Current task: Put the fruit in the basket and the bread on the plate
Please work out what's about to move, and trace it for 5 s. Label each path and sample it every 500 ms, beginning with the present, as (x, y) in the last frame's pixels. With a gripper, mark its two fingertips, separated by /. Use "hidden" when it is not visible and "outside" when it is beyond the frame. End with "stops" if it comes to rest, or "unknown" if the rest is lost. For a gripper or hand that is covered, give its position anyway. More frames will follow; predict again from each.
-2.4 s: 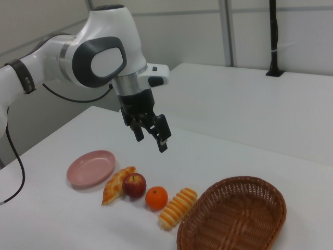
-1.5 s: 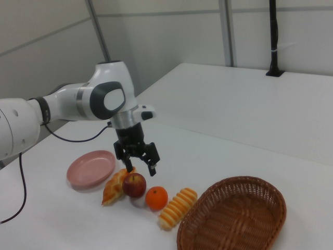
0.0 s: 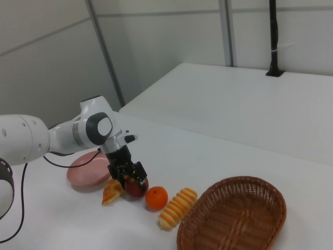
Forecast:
red apple: (136, 185) (169, 195) (203, 206) (236, 216) (234, 214) stops
striped bread roll: (177, 208) (177, 208) (177, 208) (177, 208) (177, 208) (177, 208) (177, 208) (177, 208) (177, 206) (177, 199) (138, 179)
gripper: (143, 190)/(127, 189) (152, 168)/(137, 166) (239, 205)/(218, 195) (246, 226)/(225, 215) (234, 212)/(212, 202) (186, 192)/(166, 183) (169, 207)/(150, 199) (173, 214)/(157, 207) (170, 215)/(164, 213) (168, 205)/(166, 204) (132, 163)/(130, 163)

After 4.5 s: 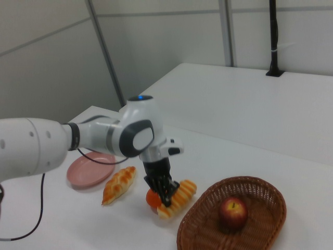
striped bread roll: (177, 199) (138, 179) (99, 159) (86, 162) (81, 171) stops
orange: (157, 197) (157, 197) (157, 197) (157, 197) (157, 197) (157, 197) (157, 197) (158, 196) (161, 190) (164, 185) (176, 195)
gripper: (168, 205)/(166, 204) (132, 163)/(130, 163) (87, 160)/(86, 160) (84, 166)/(83, 166) (73, 167)/(68, 167) (87, 166)/(72, 167) (129, 170)/(114, 170) (160, 186)/(141, 185) (166, 198)/(147, 197) (169, 198)/(153, 196) (188, 183)/(171, 179)

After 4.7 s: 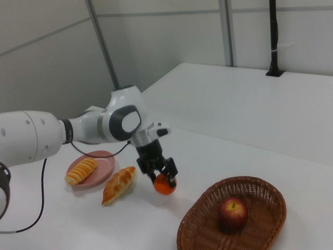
orange: (165, 183) (182, 202) (199, 220) (208, 231) (207, 233) stops
braided bread: (118, 185) (118, 185) (118, 185) (118, 185) (118, 185) (118, 185) (118, 185) (119, 184) (118, 179) (112, 168) (99, 156)
gripper: (173, 188)/(157, 185) (199, 198)/(182, 192) (218, 231)/(201, 220) (211, 220)/(190, 208) (159, 184)/(139, 179) (131, 180)/(110, 178) (120, 182)/(99, 180) (114, 191)/(99, 190) (111, 193)/(107, 192) (103, 165)/(101, 165) (91, 160)/(90, 161)

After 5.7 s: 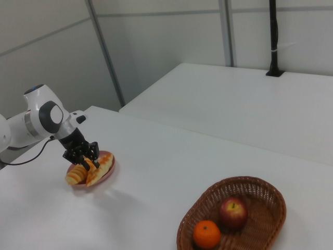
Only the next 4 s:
gripper: (98, 167)/(89, 169) (102, 151)/(84, 152) (120, 144)/(102, 140) (158, 159)/(141, 147) (156, 157)/(140, 145) (161, 154)/(144, 142) (163, 154)/(145, 143) stops

